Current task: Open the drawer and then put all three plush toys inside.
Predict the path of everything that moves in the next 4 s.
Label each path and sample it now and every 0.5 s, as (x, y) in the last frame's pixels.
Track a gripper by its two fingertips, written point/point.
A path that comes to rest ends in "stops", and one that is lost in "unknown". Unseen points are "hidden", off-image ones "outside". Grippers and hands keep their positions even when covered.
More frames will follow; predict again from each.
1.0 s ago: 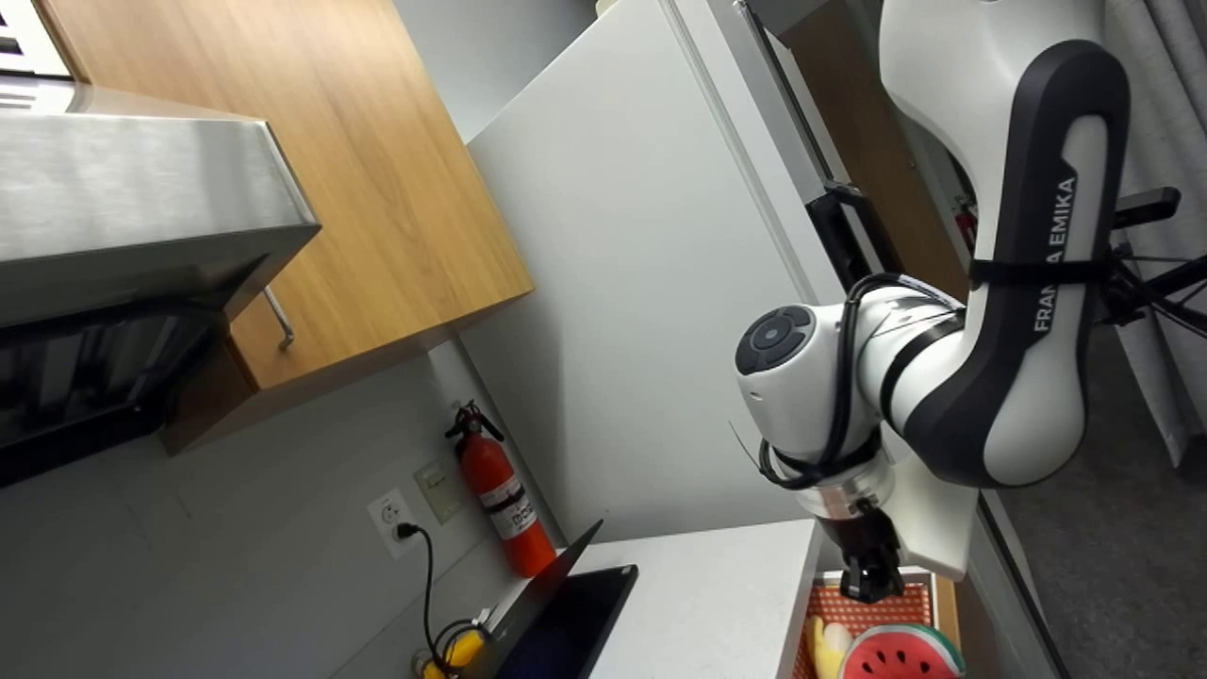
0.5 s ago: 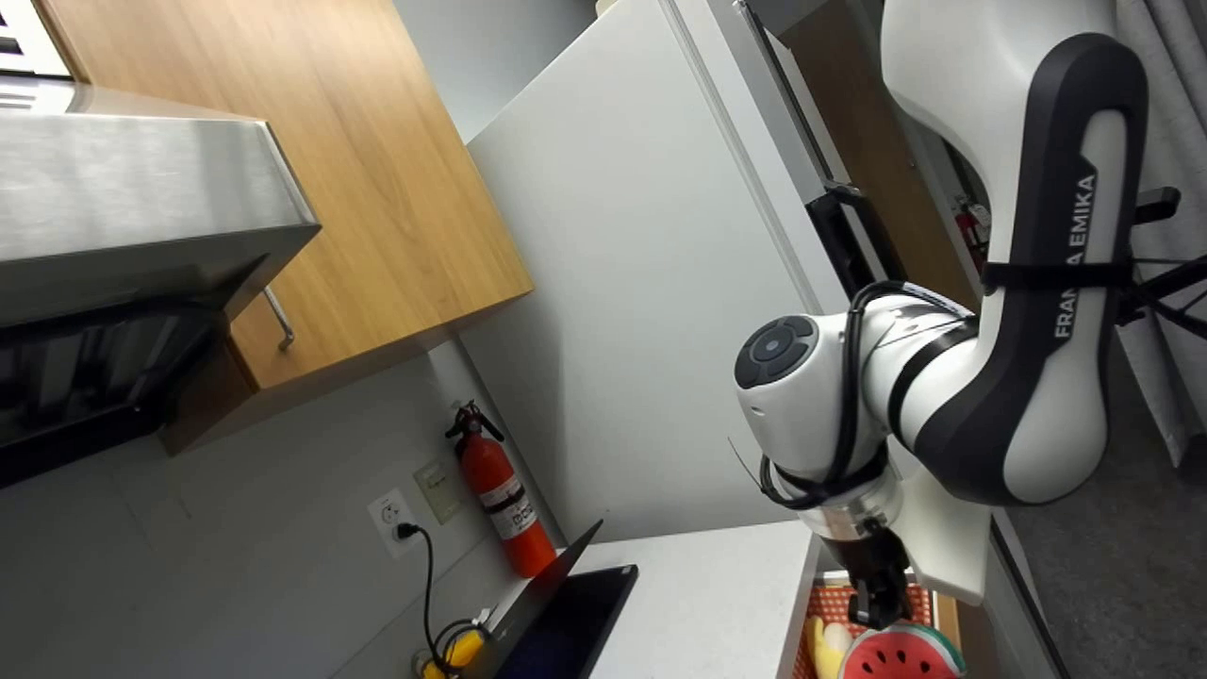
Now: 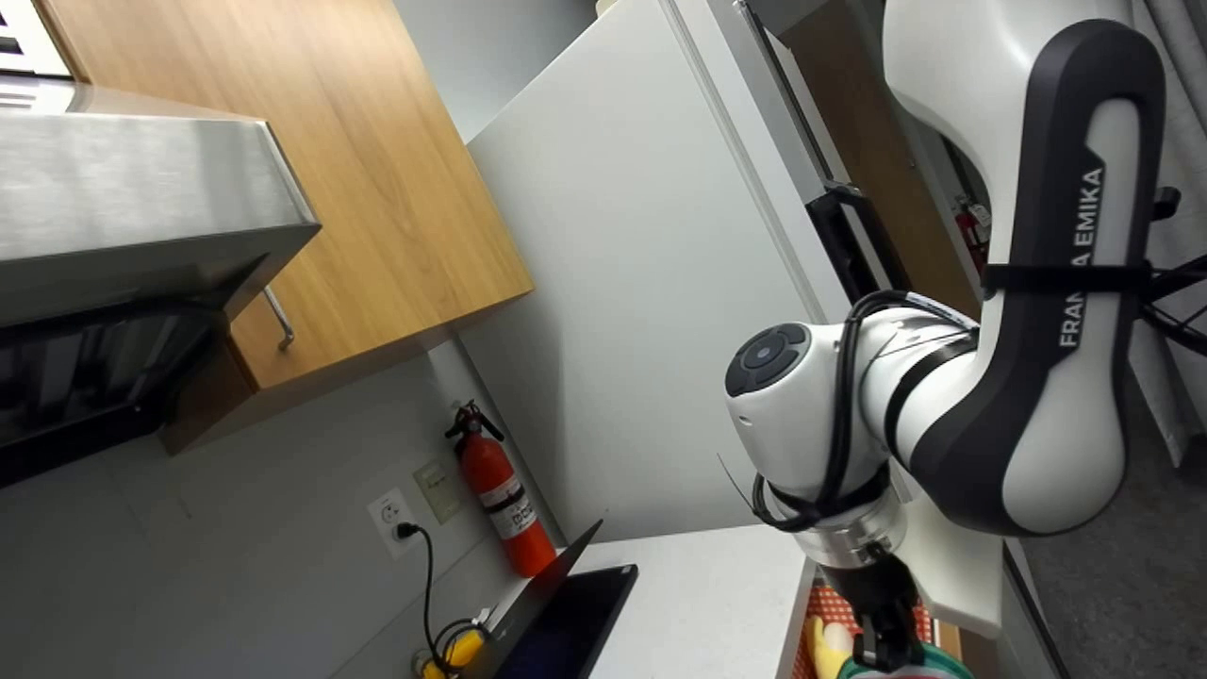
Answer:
gripper: (910, 654)/(910, 655) (862, 672)/(862, 673) (810, 672)/(809, 673) (803, 650)/(803, 650) (800, 624)/(799, 626) (803, 576)/(795, 622) (826, 533)/(809, 607) (863, 518)/(839, 587) (864, 517)/(840, 586)

